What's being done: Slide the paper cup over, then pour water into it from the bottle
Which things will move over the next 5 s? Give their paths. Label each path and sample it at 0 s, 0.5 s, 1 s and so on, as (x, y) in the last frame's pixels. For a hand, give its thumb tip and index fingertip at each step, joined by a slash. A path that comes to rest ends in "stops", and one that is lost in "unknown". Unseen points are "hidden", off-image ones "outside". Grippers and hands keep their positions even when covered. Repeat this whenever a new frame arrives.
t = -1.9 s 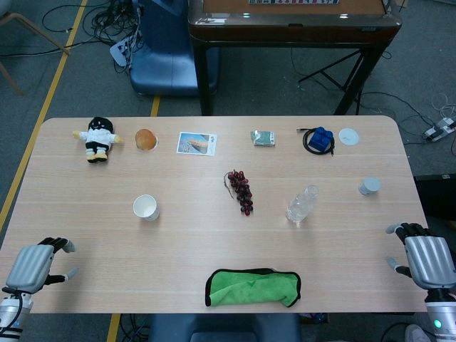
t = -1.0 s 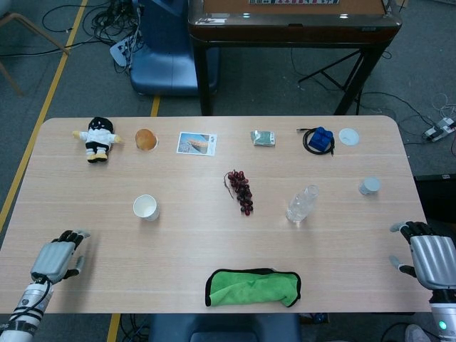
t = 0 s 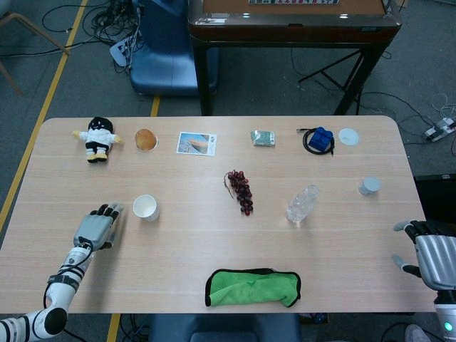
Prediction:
white paper cup: (146, 207) (146, 207) (162, 206) (179, 208) (196, 211) (213, 216) (228, 220) (240, 226) stops
left robot hand: (114, 232)/(122, 207) (128, 229)/(133, 202) (143, 228)/(149, 202) (159, 231)/(166, 205) (176, 233)/(184, 207) (191, 238)/(201, 212) (204, 242)/(215, 216) (216, 246)/(227, 219) (214, 244)/(228, 221) (170, 235)/(182, 207) (126, 229)/(133, 206)
right robot hand: (393, 255)/(394, 229) (393, 255)/(395, 229) (394, 255)/(395, 229) (395, 254)/(396, 228) (395, 254)/(396, 228) (395, 254)/(397, 228) (395, 254)/(398, 227) (395, 254)/(397, 227) (393, 254)/(395, 228) (389, 257)/(389, 230) (379, 257)/(379, 230)

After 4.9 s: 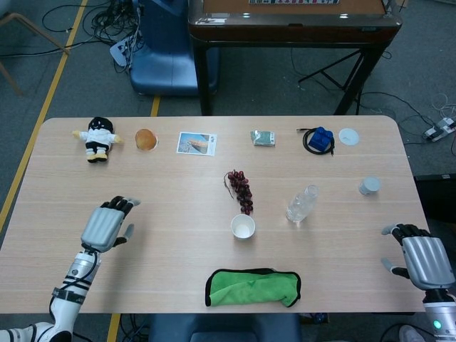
clear plastic water bottle: (301, 204) (301, 204) (301, 204) (301, 204) (301, 204) (301, 204) (301, 204) (299, 206) (298, 205) (295, 203) (285, 201)
left robot hand: (133, 225)/(140, 202) (100, 242)/(106, 223) (74, 256)/(79, 239) (72, 255)/(77, 239) (73, 256)/(78, 241) (75, 258)/(79, 244) (77, 259)/(82, 246) (79, 260)/(83, 246) (79, 260)/(84, 246) (78, 259)/(84, 243) (77, 258)/(83, 238)
right robot hand: (383, 259)/(383, 233) (365, 248)/(365, 217) (348, 237)/(348, 202) (334, 224)/(336, 190) (316, 221)/(318, 187) (310, 219)/(313, 181) (300, 219)/(301, 183) (295, 219)/(296, 183) (291, 218)/(292, 187) (287, 216)/(289, 191) (281, 214)/(279, 188)

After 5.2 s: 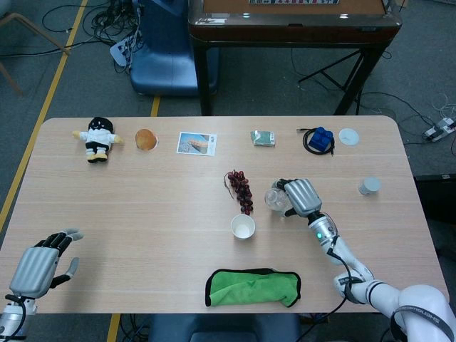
right robot hand: (278, 212)/(273, 187) (274, 210)/(264, 185) (276, 209)/(269, 186) (279, 211)/(270, 188) (278, 210)/(267, 190) (277, 210)/(263, 191) (280, 208)/(265, 189) (281, 207)/(266, 188) stops

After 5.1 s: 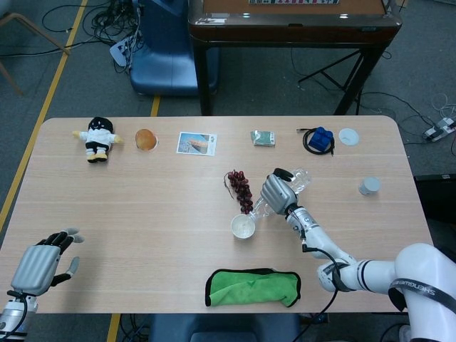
clear plastic water bottle: (281, 194) (281, 193) (281, 193) (279, 197) (280, 200) (287, 201) (292, 203) (292, 205) (290, 207) (291, 207) (288, 204)
right robot hand: (280, 204)/(265, 185) (280, 204)/(265, 185) (280, 204)/(266, 185) (279, 207)/(266, 187) (284, 210)/(274, 187) (290, 213)/(283, 186) (290, 216)/(287, 188) (287, 218)/(287, 190) (282, 219)/(285, 193) (283, 219)/(289, 192) (294, 219)/(294, 184)

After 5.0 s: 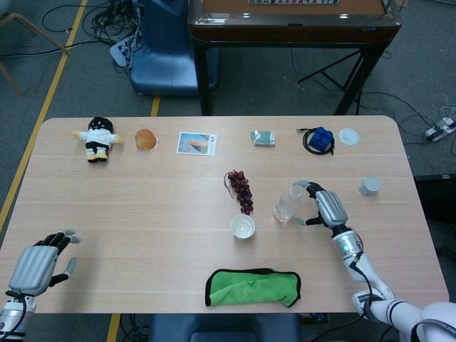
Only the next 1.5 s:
right robot hand: (294, 219)/(294, 184) (319, 227)/(317, 191) (363, 247)/(361, 208) (375, 255)/(375, 216)

